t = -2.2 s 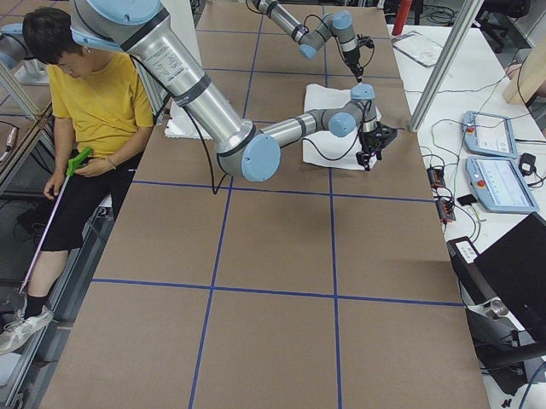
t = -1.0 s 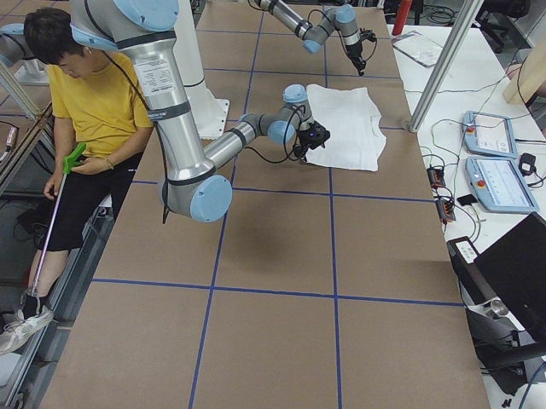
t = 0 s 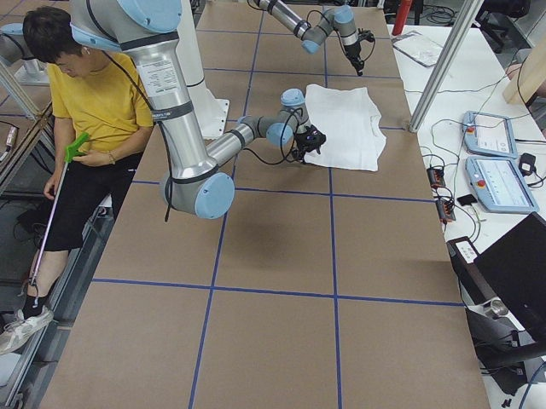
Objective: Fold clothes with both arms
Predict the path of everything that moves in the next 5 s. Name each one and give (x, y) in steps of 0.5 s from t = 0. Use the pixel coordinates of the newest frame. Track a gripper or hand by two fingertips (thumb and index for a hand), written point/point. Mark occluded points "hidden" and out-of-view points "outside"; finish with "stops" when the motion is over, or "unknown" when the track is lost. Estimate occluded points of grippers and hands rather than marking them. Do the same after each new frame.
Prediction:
white shirt: (342, 129) (342, 129) (330, 133) (317, 138) (303, 142) (286, 143) (269, 144) stops
robot's left gripper: (360, 75)/(360, 76) (360, 75)/(360, 76) (360, 75)/(361, 76) (358, 74)/(359, 74) (343, 74)/(344, 75) (320, 81)/(323, 82) (295, 92)/(299, 93) (282, 99)/(287, 101) (282, 101)/(286, 103) (286, 102)/(287, 102) (292, 101)/(292, 101)
robot's right gripper: (318, 153)/(304, 164) (316, 156)/(307, 162) (308, 156)/(308, 157) (289, 151)/(288, 152) (244, 140)/(243, 140) (209, 134)/(209, 134) (202, 134)/(201, 134) stops

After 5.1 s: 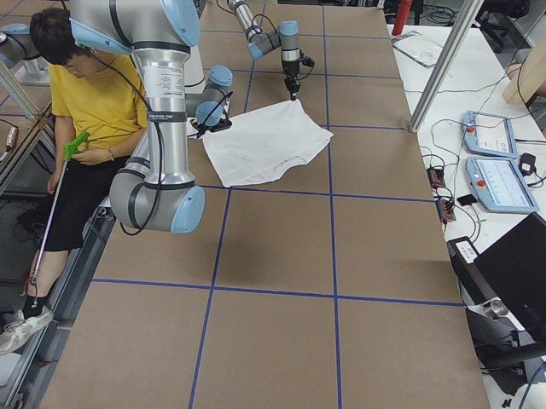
white shirt: (265, 142) (281, 137) (296, 133) (306, 130) stops
green-handled reacher stick: (55, 199) (55, 197) (54, 195) (53, 198) (52, 204) (52, 208) (51, 213) stops
hand on the left: (58, 189)/(54, 194) (58, 188)/(54, 194) (58, 188)/(54, 194) (58, 188)/(54, 193) (59, 187)/(56, 193) (61, 185)/(60, 192) (63, 182)/(65, 190) stops
robot's left gripper: (294, 101)/(294, 101) (312, 101)/(313, 101) (339, 101)/(339, 101) (351, 101)/(352, 101) (357, 95)/(359, 96) (353, 90)/(356, 90) (347, 85)/(349, 85) stops
robot's right gripper: (202, 134)/(202, 134) (211, 133)/(202, 135) (234, 129)/(214, 134) (259, 122)/(240, 128) (264, 124)/(245, 132) (265, 129)/(246, 136) (265, 132)/(247, 138) (265, 137)/(247, 143) (264, 139)/(248, 145) (262, 141)/(251, 145) (257, 142)/(256, 143)

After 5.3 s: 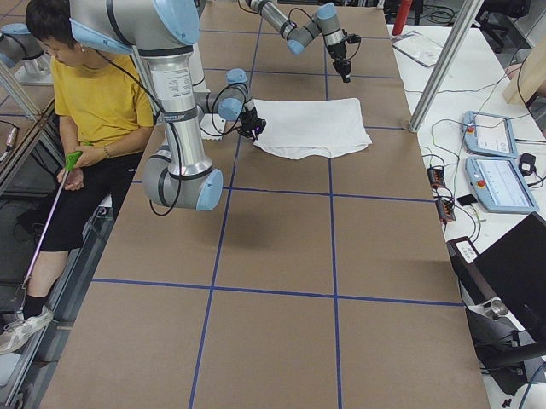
green-handled reacher stick: (50, 216) (50, 216) (50, 217) (50, 217) (53, 214) (57, 211) (60, 207) (60, 202) stops
hand on the left: (64, 181)/(66, 190) (64, 181)/(66, 190) (65, 181)/(66, 190) (65, 182)/(67, 191) (65, 188)/(64, 196) (65, 195)/(61, 203) (65, 202)/(57, 210) (62, 202)/(54, 210) (58, 199)/(50, 207) stops
hand on the right: (78, 150)/(72, 165) (78, 151)/(72, 166) (78, 152)/(72, 167) (78, 152)/(73, 168) (87, 155)/(83, 169) (98, 159)/(98, 170) (110, 162)/(112, 172) (113, 164)/(117, 172) stops
robot's left gripper: (346, 83)/(348, 83) (342, 80)/(345, 80) (316, 78)/(319, 77) (275, 90)/(278, 90) (259, 98)/(263, 99) (253, 101)/(257, 103) (252, 101)/(256, 103) (251, 101)/(255, 103) (252, 102)/(254, 103) (253, 102)/(253, 102) (249, 94)/(249, 95)
robot's right gripper: (257, 142)/(256, 142) (256, 139)/(255, 139) (255, 139)/(253, 139) (254, 138)/(253, 139) (254, 138)/(253, 138) (254, 138)/(253, 138) (255, 137)/(253, 138) (255, 137)/(253, 137) (254, 137)/(253, 137) (255, 136)/(253, 136) (249, 131)/(248, 131)

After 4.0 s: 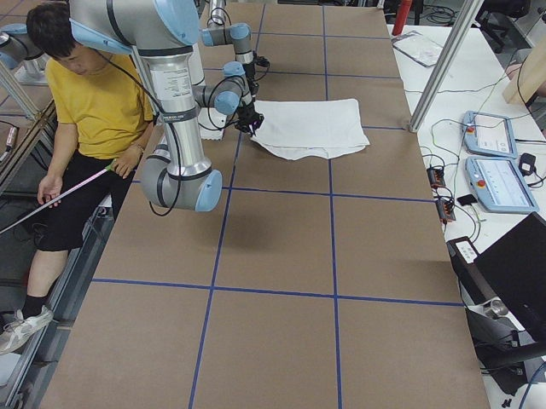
white shirt: (308, 129) (304, 129) (300, 129) (297, 128) (300, 128) (308, 129) (313, 129) (317, 129) stops
green-handled reacher stick: (59, 198) (60, 198) (60, 199) (63, 194) (66, 185) (69, 180) (73, 174) (79, 168) (85, 163) stops
hand on the left: (58, 199)/(50, 207) (57, 199)/(50, 206) (55, 198)/(49, 204) (55, 195)/(50, 201) (57, 192)/(52, 198) stops
hand on the right: (113, 164)/(118, 173) (113, 164)/(117, 173) (113, 164)/(117, 173) (113, 163)/(117, 172) (111, 159)/(112, 168) (105, 154)/(100, 160) (105, 146)/(98, 152) (111, 136)/(105, 142) (118, 127)/(112, 133) (122, 129)/(117, 135) (126, 131)/(122, 137)
robot's left gripper: (252, 102)/(254, 103) (253, 102)/(253, 102) (250, 95)/(250, 95) (245, 84)/(245, 84) (256, 83)/(256, 83) (290, 83)/(291, 83) (315, 84)/(315, 84) (327, 89)/(327, 89) (330, 92)/(331, 92) (346, 89)/(350, 90) (350, 79)/(354, 81)
robot's right gripper: (254, 137)/(253, 137) (255, 136)/(253, 137) (250, 131)/(249, 131) (243, 123)/(242, 124) (260, 119)/(259, 119) (289, 118)/(288, 118) (315, 120)/(314, 120) (335, 123)/(334, 123) (343, 128)/(341, 129) (356, 132)/(342, 140) (369, 145)/(353, 157)

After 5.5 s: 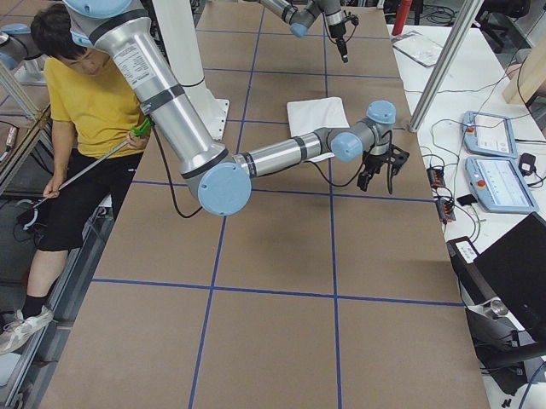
hand on the left: (58, 193)/(53, 198) (58, 193)/(53, 198) (58, 193)/(52, 198) (58, 193)/(52, 199) outside outside outside outside (85, 108)/(80, 114) outside outside
hand on the right: (131, 133)/(126, 139) (134, 128)/(131, 135) (138, 124)/(135, 130) (142, 119)/(139, 126) (142, 120)/(139, 127) (142, 121)/(138, 127) (141, 122)/(137, 129) (138, 123)/(136, 130) (135, 126)/(133, 133) (118, 151)/(118, 158) (100, 176)/(103, 183)
robot's left gripper: (344, 60)/(346, 63) (341, 27)/(339, 31) outside/(335, 1) outside outside outside outside outside stops
robot's right gripper: (375, 174)/(364, 190) (370, 215)/(367, 240) (349, 261)/(355, 290) (329, 273)/(336, 303) (318, 271)/(325, 302) (311, 266)/(316, 297) (294, 260)/(298, 290) (290, 260)/(294, 290) (289, 261)/(292, 291) (287, 265)/(289, 295) (286, 267)/(288, 297)

